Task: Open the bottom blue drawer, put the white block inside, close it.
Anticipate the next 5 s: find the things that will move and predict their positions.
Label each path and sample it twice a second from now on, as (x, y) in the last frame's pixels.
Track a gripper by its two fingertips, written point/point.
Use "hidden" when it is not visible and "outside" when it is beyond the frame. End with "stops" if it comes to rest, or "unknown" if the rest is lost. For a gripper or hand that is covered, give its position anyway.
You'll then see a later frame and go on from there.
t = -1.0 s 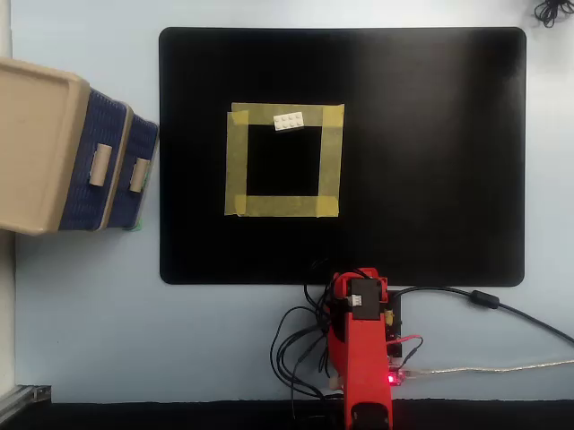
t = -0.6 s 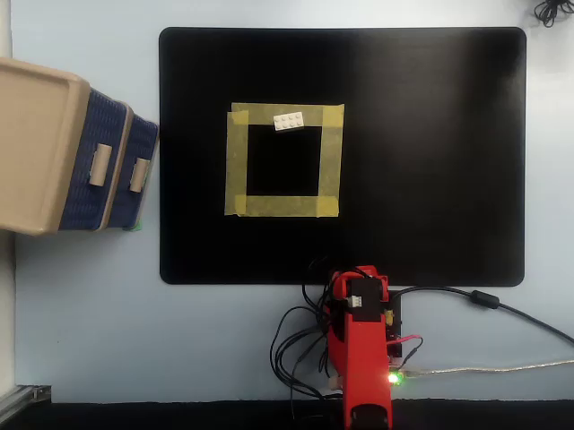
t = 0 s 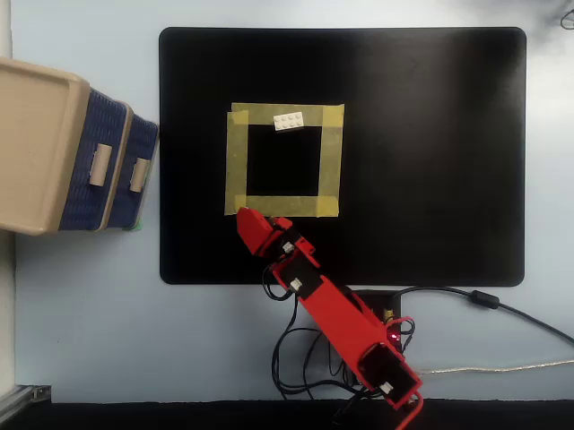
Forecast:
blue drawer with beige handle: (91, 164) (91, 164) (91, 164) (91, 164) (163, 183) stops
white block: (289, 121) (289, 121) (289, 121) (289, 121) (289, 121) (289, 121) hidden hidden hidden (185, 174) (154, 169)
red robot gripper: (240, 209)/(247, 210) (149, 189)/(155, 189) (119, 184)/(142, 185) (127, 168)/(140, 174) (210, 185)/(218, 190) (241, 145)/(249, 148) (259, 134)/(267, 132) (275, 131)/(281, 122) (265, 137)/(273, 128) (172, 171)/(192, 180) (147, 167)/(164, 176)

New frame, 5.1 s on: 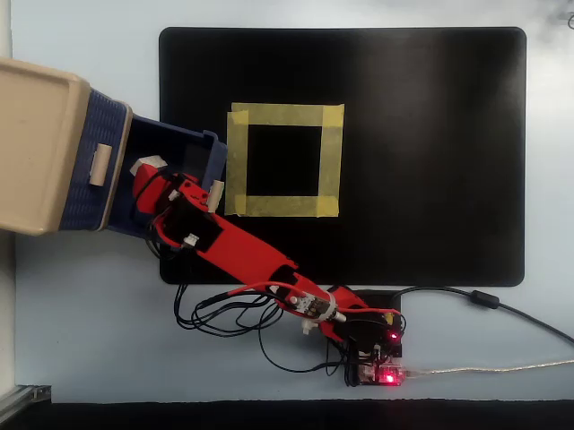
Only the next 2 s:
blue drawer with beige handle: (163, 183) (150, 179) (94, 164) stops
white block: (148, 168) (143, 146) hidden hidden hidden
red robot gripper: (142, 167)/(159, 175) (196, 184)/(209, 186) (156, 164)/(168, 168) (275, 175)/(283, 177) (347, 278)/(356, 276)

